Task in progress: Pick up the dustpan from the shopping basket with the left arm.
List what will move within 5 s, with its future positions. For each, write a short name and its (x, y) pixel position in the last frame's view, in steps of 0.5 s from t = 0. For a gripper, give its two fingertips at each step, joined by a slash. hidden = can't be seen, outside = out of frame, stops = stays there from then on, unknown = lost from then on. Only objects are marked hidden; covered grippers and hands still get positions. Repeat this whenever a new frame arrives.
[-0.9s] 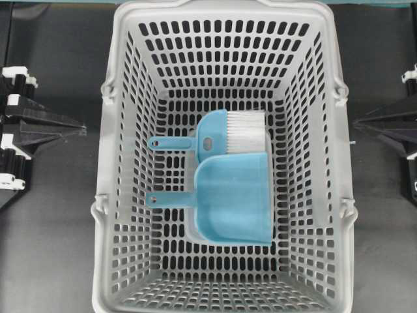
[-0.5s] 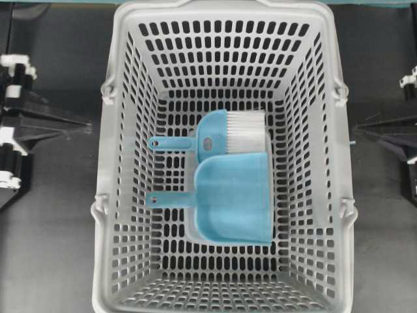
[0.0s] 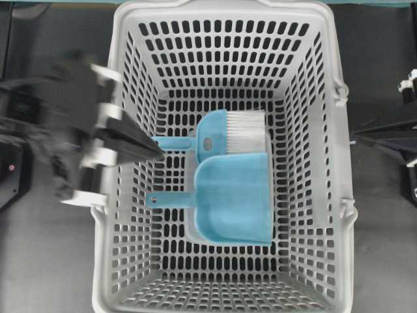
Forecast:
blue dustpan: (225, 199) (225, 199) (209, 199) (220, 219) (223, 224) (223, 224) (236, 213) (245, 175) (246, 160) (248, 139) (248, 136)
robot's left gripper: (163, 153)/(162, 159) (198, 171)/(193, 202) (187, 177)/(184, 225) (186, 178)/(183, 225) (185, 172)/(179, 223) (180, 184)/(166, 226) (186, 194)/(181, 212) (190, 166)/(187, 188) (188, 161)/(187, 182) (187, 148)/(188, 169) (187, 146)/(188, 167)
robot's right gripper: (361, 146)/(360, 136) (368, 146)/(367, 137) (366, 150)/(365, 141) (365, 152)/(364, 142) (365, 152)/(364, 143) (365, 153)/(364, 143) (365, 153)/(364, 143) (364, 153)/(363, 144) (365, 153)/(364, 144) (370, 151)/(369, 142) (370, 152)/(369, 142)

